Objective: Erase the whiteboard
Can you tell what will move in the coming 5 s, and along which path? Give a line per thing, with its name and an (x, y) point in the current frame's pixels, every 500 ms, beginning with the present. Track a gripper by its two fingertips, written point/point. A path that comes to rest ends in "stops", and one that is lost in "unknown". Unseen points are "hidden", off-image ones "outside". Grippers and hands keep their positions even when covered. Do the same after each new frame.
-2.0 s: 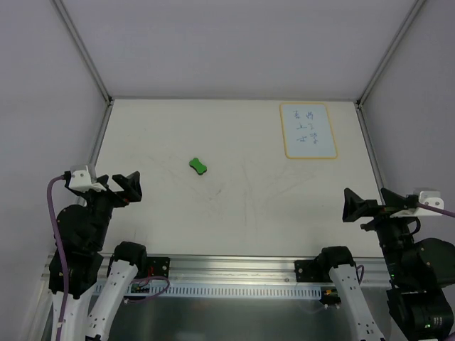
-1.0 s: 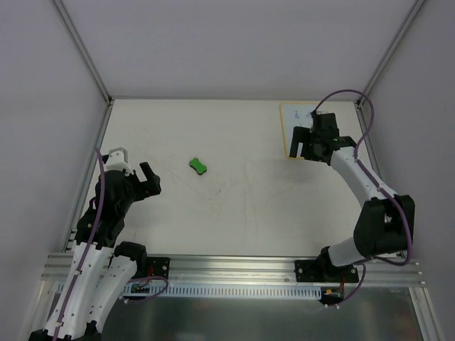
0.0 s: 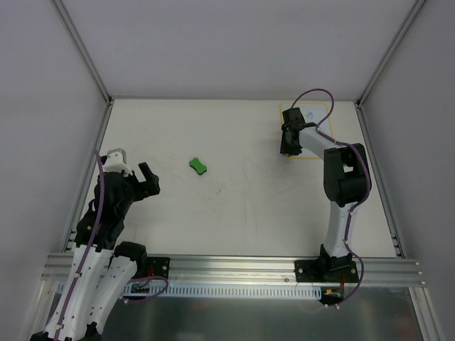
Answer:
yellow-framed whiteboard: (309, 130) (293, 150) (269, 184) (264, 191) (264, 191) (260, 192) (247, 195) (246, 197) stops
left gripper: (144, 163)/(127, 171) (142, 164)/(126, 172) (142, 165)/(126, 173) (142, 165)/(126, 173) (142, 165)/(126, 174) (148, 162)/(131, 170) (161, 154)/(144, 161) (193, 136)/(175, 144) (201, 155)/(185, 162) (203, 163)/(190, 168) (202, 164)/(192, 168)
right gripper: (283, 154)/(289, 156) (261, 173)/(266, 175) (240, 213)/(245, 212) (275, 183)/(280, 183) (293, 185)/(297, 187) (283, 190)/(288, 191) (272, 193)/(276, 194) (271, 195)/(275, 196) stops

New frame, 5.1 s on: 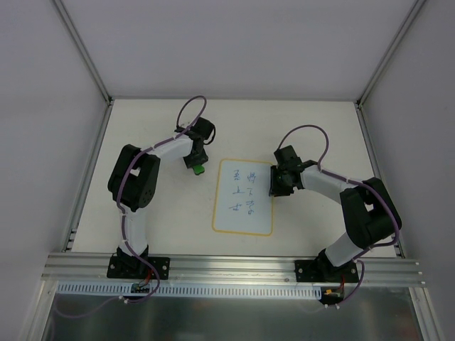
yellow-framed whiteboard: (244, 197) (243, 197) (241, 195) (239, 194) (238, 194) (235, 193) stops
green bone-shaped eraser: (197, 166) (222, 166) (227, 168) (228, 169) (230, 171) (229, 173) (223, 168) (240, 171) (242, 176) (231, 186) (220, 185)
left gripper: (201, 164)/(192, 168) (227, 165)/(217, 165) (232, 168)/(223, 167) (233, 170)/(223, 168) (235, 171)/(225, 169) (234, 173)/(224, 172) (228, 167)/(218, 167) (245, 171)/(235, 169) (247, 177)/(237, 175) (236, 186)/(226, 184) (225, 184)/(215, 183)
right gripper: (269, 195)/(273, 197) (269, 195)/(272, 196) (265, 192)/(269, 193) (265, 191)/(268, 193) (264, 191)/(267, 193) (262, 190)/(265, 191) stops

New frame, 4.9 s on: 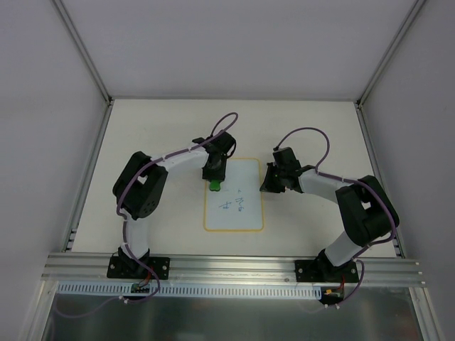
green bone-shaped eraser: (215, 183) (238, 192) (230, 195) (220, 198) (230, 205) (214, 205) (223, 202) (235, 200) (244, 220) (238, 221) (222, 201)
left gripper: (220, 182)/(210, 181) (243, 193)/(233, 190) (235, 194)/(225, 193) (225, 196)/(215, 196) (235, 205)/(225, 203) (219, 204)/(209, 203) (228, 201)/(219, 200) (240, 200)/(230, 197) (249, 220)/(240, 217) (243, 220)/(234, 217) (227, 199)/(218, 198)

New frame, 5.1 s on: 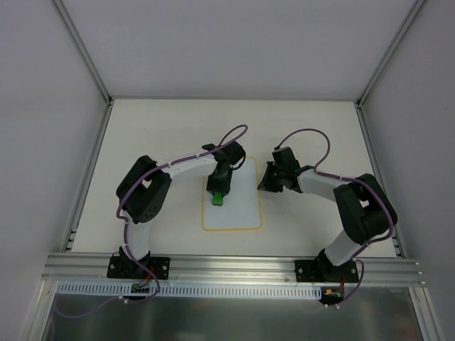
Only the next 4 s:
green bone-shaped eraser: (219, 197) (240, 199) (211, 186) (181, 173) stops
left gripper: (224, 195)/(215, 194) (245, 197)/(236, 195) (216, 183)/(206, 183) (185, 169)/(176, 171) (185, 171)/(176, 172) (184, 161)/(157, 166) (143, 131)/(121, 138) (120, 167)/(87, 170) (127, 176)/(95, 180)
right gripper: (257, 189)/(260, 190) (258, 189)/(261, 190) (259, 189)/(262, 190) (263, 188)/(267, 190) (275, 187)/(287, 188) (298, 190)/(312, 193) (333, 184)/(353, 189) (357, 177)/(393, 180) (355, 184)/(391, 187)

